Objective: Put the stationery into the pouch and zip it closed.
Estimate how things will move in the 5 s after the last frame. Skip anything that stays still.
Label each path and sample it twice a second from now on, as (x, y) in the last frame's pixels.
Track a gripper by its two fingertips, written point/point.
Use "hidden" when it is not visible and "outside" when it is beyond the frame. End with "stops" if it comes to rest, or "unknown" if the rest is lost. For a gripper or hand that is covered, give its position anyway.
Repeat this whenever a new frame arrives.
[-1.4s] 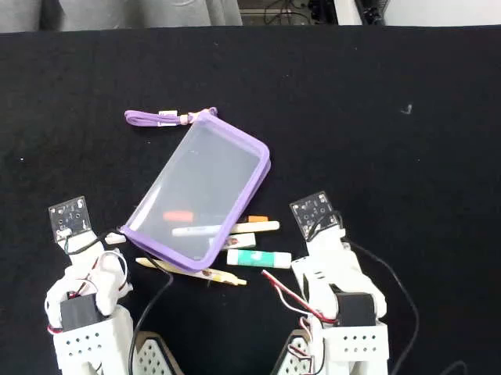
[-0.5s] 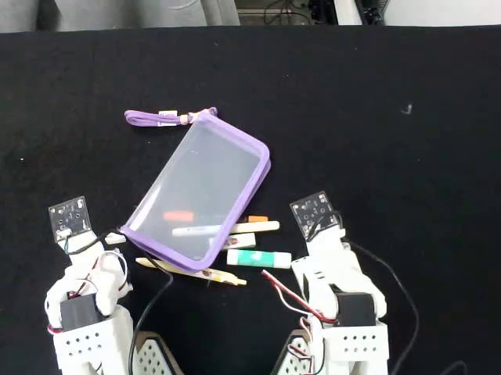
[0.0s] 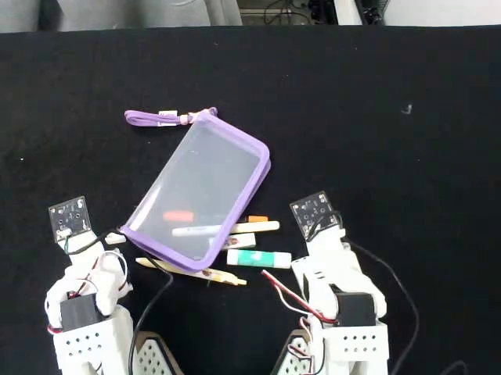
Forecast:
right gripper: (307, 247)/(316, 243) (307, 247)/(316, 243) (307, 247)/(316, 243) (307, 247)/(316, 243) (307, 246)/(317, 242) (307, 244)/(317, 240) (306, 233)/(320, 228) (289, 185)/(318, 173) (256, 138)/(292, 120) (210, 113)/(242, 94) (194, 117)/(220, 103)

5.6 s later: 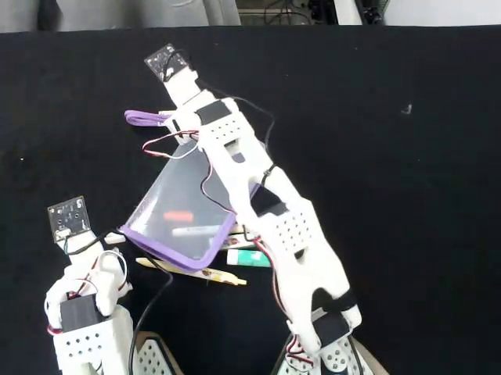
translucent purple zipper pouch: (196, 191) (196, 191) (199, 195) (207, 214) (214, 222) (214, 222) (212, 226) (213, 211) (221, 156) (229, 100) (232, 76)
right gripper: (181, 123)/(202, 112) (185, 122)/(196, 115) (191, 124)/(198, 120) (203, 134)/(210, 130) (224, 136)/(232, 133) (219, 139)/(227, 135) (220, 137)/(228, 133) (218, 119)/(226, 115) (213, 79)/(222, 74) (208, 38)/(217, 34) (201, 29)/(210, 24)

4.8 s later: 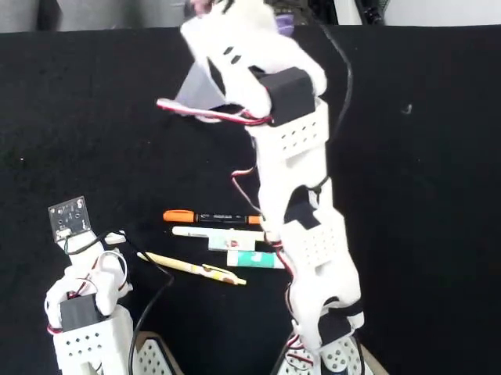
translucent purple zipper pouch: (233, 67) (229, 89) (228, 109) (229, 123) (227, 136) (238, 141) stops
left gripper: (97, 249)/(106, 246) (97, 249)/(106, 246) (97, 249)/(106, 246) (97, 249)/(107, 246) (103, 248)/(113, 246) (131, 238)/(141, 239) (158, 211)/(173, 215) (182, 188)/(214, 199) (185, 182)/(221, 194) (188, 176)/(226, 189) (187, 175)/(226, 189)
right gripper: (205, 14)/(214, 9) (195, 51)/(204, 46) (186, 81)/(195, 76) (190, 101)/(199, 95) (197, 128)/(205, 122) (202, 141)/(211, 134) (206, 136)/(215, 130) stops

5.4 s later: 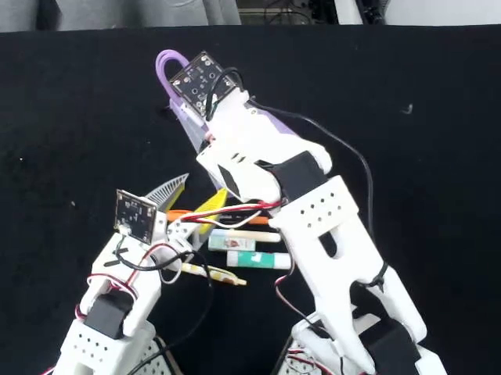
translucent purple zipper pouch: (235, 141) (236, 138) (237, 134) (238, 130) (235, 126) (218, 122) (204, 121) (198, 129) (197, 131) stops
left gripper: (189, 173)/(227, 187) (184, 177)/(221, 188) (183, 169)/(213, 181) (182, 161)/(206, 173) (179, 154)/(196, 165) (165, 148)/(177, 155) (152, 145)/(159, 148) (141, 147)/(148, 151) (139, 147)/(146, 150) stops
right gripper: (208, 136)/(217, 130) (206, 138)/(214, 132) (205, 140)/(214, 134) (205, 142)/(213, 135) (206, 144)/(215, 138) (215, 148)/(224, 142) (227, 153)/(236, 147) (259, 158)/(268, 153) (308, 155)/(317, 151) (296, 156)/(306, 151) (285, 157)/(294, 152)

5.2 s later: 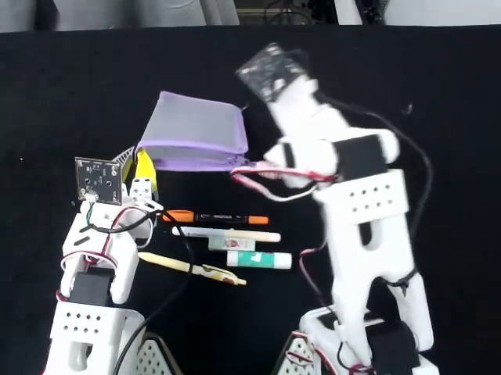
translucent purple zipper pouch: (194, 133) (193, 134) (183, 131) (185, 133) (188, 134) (189, 134) (203, 130) (215, 128) (217, 128) (211, 129) (205, 135)
left gripper: (135, 146)/(142, 149) (135, 145)/(142, 149) (133, 145)/(141, 148) (134, 145)/(142, 149) (137, 147)/(145, 150) (137, 148)/(169, 150) (141, 135)/(178, 142) (146, 127)/(165, 134) (154, 130)/(163, 133) (153, 140)/(161, 142) (154, 141)/(162, 143)
right gripper: (280, 157)/(290, 152) (217, 163)/(225, 157) (210, 160)/(218, 154) (212, 161)/(220, 155) (213, 162)/(221, 156) (213, 162)/(222, 156) (213, 162)/(222, 156) (214, 163)/(222, 157) (220, 160)/(229, 154) stops

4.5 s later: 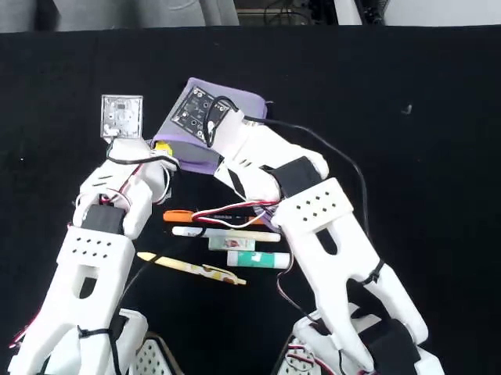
translucent purple zipper pouch: (211, 129) (205, 135) (200, 141) (202, 148) (204, 155) (222, 147) (212, 138) (198, 140) (183, 141) (161, 136) (118, 128)
left gripper: (153, 140)/(161, 142) (154, 141)/(162, 143) (154, 141)/(163, 145) (157, 144)/(178, 149) (160, 146)/(193, 154) (169, 143)/(187, 150) (163, 136)/(171, 139) (147, 142)/(155, 145) (131, 145)/(139, 148) (110, 141)/(118, 143) (69, 138)/(76, 137)
right gripper: (220, 160)/(229, 154) (217, 160)/(226, 154) (214, 160)/(223, 154) (216, 165)/(225, 159) (218, 170)/(226, 163) (218, 170)/(226, 163) (215, 176)/(237, 155) (205, 174)/(230, 151) (200, 174)/(227, 149) (208, 181)/(235, 155) (200, 205)/(223, 181)

